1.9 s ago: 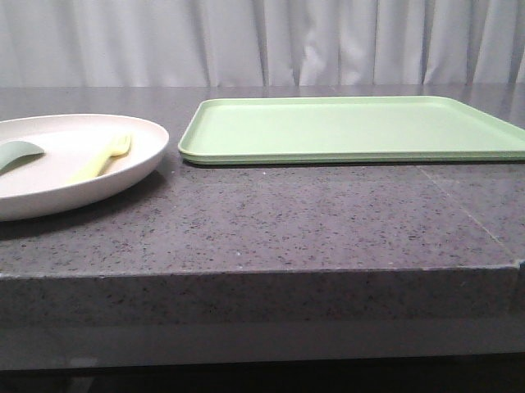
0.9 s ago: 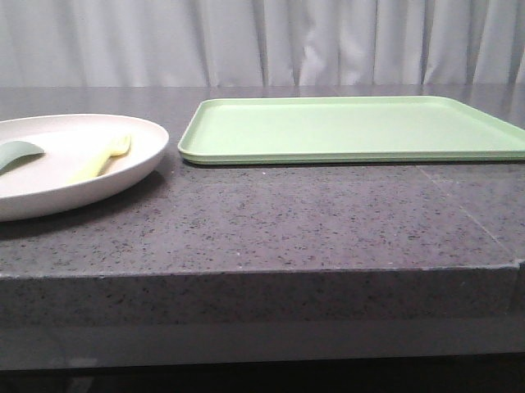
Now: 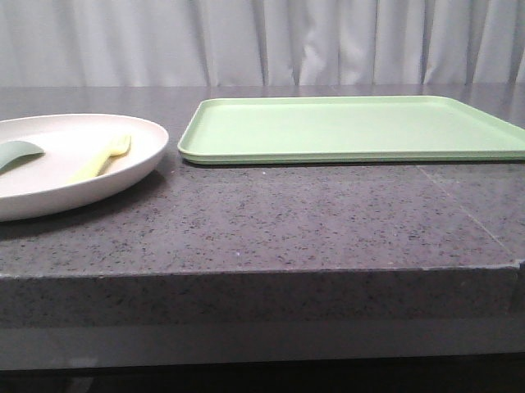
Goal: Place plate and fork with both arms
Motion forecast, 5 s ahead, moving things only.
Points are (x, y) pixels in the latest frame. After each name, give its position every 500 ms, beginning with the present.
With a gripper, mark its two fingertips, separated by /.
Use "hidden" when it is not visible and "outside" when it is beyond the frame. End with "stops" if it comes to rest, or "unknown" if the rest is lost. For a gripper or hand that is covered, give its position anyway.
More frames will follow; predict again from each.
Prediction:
pale pink plate: (45, 165) (45, 165) (45, 165) (45, 165) (45, 165) (44, 165) (40, 164) (42, 154) (49, 119) (174, 57) (331, 70)
yellow fork: (100, 160) (100, 160) (100, 160) (100, 160) (100, 160) (99, 160) (93, 159) (95, 155) (107, 121) (233, 55) (378, 72)
gray-green spoon: (8, 156) (8, 156) (8, 156) (8, 156) (8, 156) (8, 155) (5, 153) (7, 140) (13, 108) (135, 50) (283, 67)
robot's left gripper: outside outside outside outside outside outside outside outside outside (48, 25)/(50, 24) (240, 58)/(242, 57)

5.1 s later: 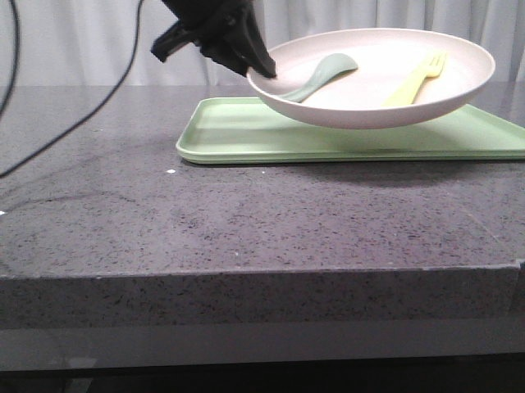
pale pink plate: (371, 79) (359, 81) (349, 92) (340, 104) (330, 115) stops
yellow fork: (414, 82) (397, 83) (386, 94) (375, 105) (364, 115) stops
gray-green spoon: (322, 77) (315, 82) (307, 92) (300, 103) (292, 113) stops
robot's left gripper: (261, 68)/(263, 67) (256, 79)/(258, 78) (238, 115)/(240, 114) (240, 115)/(242, 114) (237, 116)/(245, 112) (223, 79)/(245, 68) (157, 24)/(163, 23) outside outside outside outside

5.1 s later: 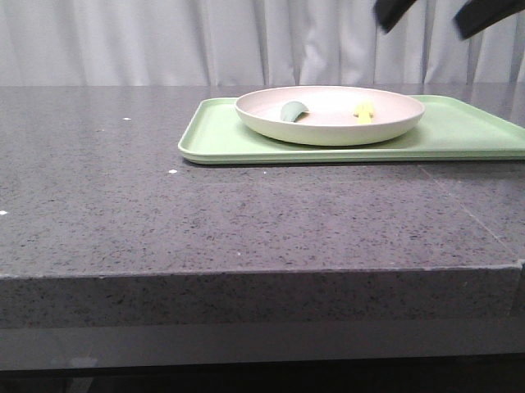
yellow fork: (364, 115) (364, 115) (364, 115) (364, 115) (362, 108) (359, 97) (394, 68) (433, 102) (453, 122) (448, 125) (444, 127)
robot's right gripper: (399, 8)/(459, 23) (341, 90)/(391, 98) (340, 107)/(389, 114) (340, 108)/(389, 114) (358, 114)/(375, 116) (360, 105)/(368, 106) (418, 45)/(426, 46) (452, 113)/(460, 113) (447, 119)/(472, 120) (460, 37)/(492, 39) outside

